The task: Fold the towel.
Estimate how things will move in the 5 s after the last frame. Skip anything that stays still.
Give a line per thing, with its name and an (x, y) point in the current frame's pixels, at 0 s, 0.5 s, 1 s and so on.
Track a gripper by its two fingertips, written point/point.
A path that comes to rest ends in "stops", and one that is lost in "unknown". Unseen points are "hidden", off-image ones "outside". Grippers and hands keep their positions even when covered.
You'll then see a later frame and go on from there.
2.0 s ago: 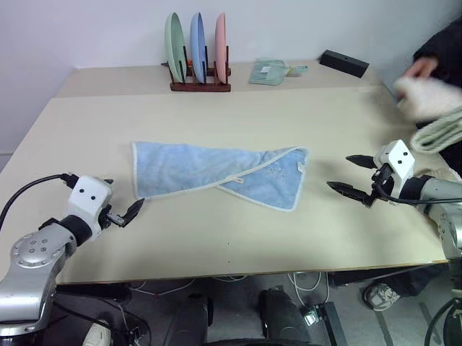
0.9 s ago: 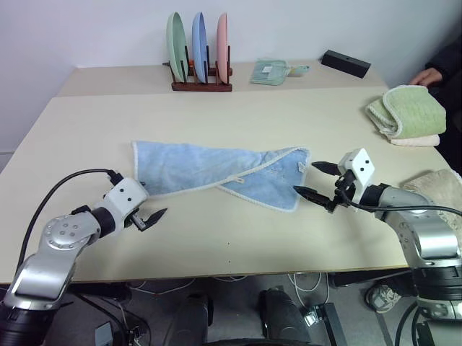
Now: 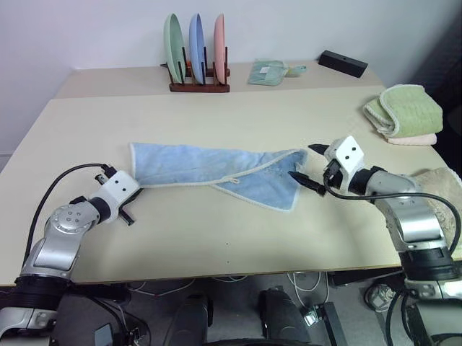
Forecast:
light blue towel: (219, 172) (209, 177) (207, 177) (207, 177) (205, 143) (193, 101) (204, 165) (204, 188) (206, 186) (206, 184) (206, 181)
left gripper: (139, 186)/(143, 188) (125, 198)/(128, 200) (125, 198)/(129, 200) (126, 197)/(129, 199) (103, 126)/(107, 129) (68, 69)/(72, 73) (91, 184)/(94, 187) (99, 203)/(102, 206) (104, 190)/(112, 194) (86, 167)/(115, 180) (95, 156)/(126, 170)
right gripper: (288, 172)/(308, 146) (288, 160)/(298, 129) (284, 165)/(291, 135) (284, 166)/(290, 136) (295, 114)/(297, 103) (313, 69)/(314, 65) (316, 157)/(317, 153) (304, 169)/(304, 164) (283, 155)/(285, 147) (287, 155)/(297, 131) (302, 188)/(322, 172)

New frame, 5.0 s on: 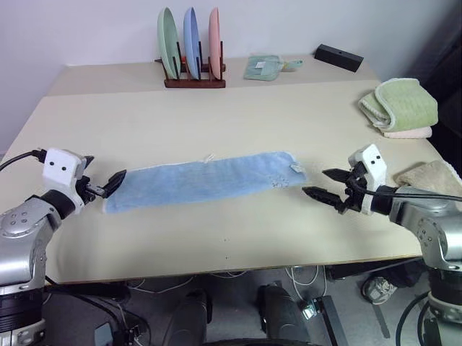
light blue towel: (206, 181) (206, 181) (207, 180) (261, 172) (240, 177) (231, 177) (231, 177) (231, 177) (231, 177) (231, 177) (219, 175)
left gripper: (95, 156)/(126, 170) (205, 182)/(221, 215) (207, 190)/(224, 222) (198, 168)/(221, 191) (195, 174)/(218, 195) (195, 177)/(218, 198) (192, 180)/(215, 200) (187, 186)/(212, 204) (173, 208)/(200, 218) (179, 199)/(184, 198) (155, 174)/(160, 176)
right gripper: (302, 188)/(322, 172) (282, 183)/(280, 177) (295, 173)/(299, 169) (344, 148)/(347, 144) (305, 160)/(308, 157) (270, 181)/(273, 177) (270, 171)/(274, 164) (264, 164)/(266, 159) (253, 175)/(260, 166) (237, 176)/(251, 145) (230, 196)/(243, 163)

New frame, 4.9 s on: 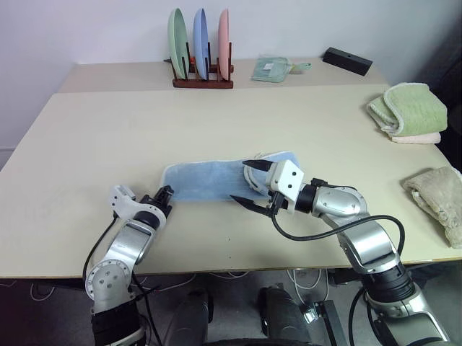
light blue towel: (232, 177) (169, 164) (194, 174) (193, 174) (193, 174) (193, 174) (193, 174) (227, 165) (283, 152) (339, 138) (343, 139)
left gripper: (167, 186)/(172, 189) (108, 125)/(113, 126) (220, 176)/(222, 178) (192, 163)/(216, 174) (182, 159)/(188, 163) (177, 169)/(180, 171) (165, 182)/(168, 184) (175, 181)/(178, 183) (192, 175)/(194, 178) (208, 170)/(211, 172) (185, 169)/(189, 172)
right gripper: (230, 195)/(242, 162) (234, 197)/(247, 165) (239, 196)/(253, 167) (240, 186)/(253, 163) (213, 176)/(217, 169) (211, 177)/(216, 169) (213, 184)/(231, 177) (240, 176)/(257, 172) (293, 164)/(303, 161) (346, 153)/(350, 149) (315, 161)/(325, 147)

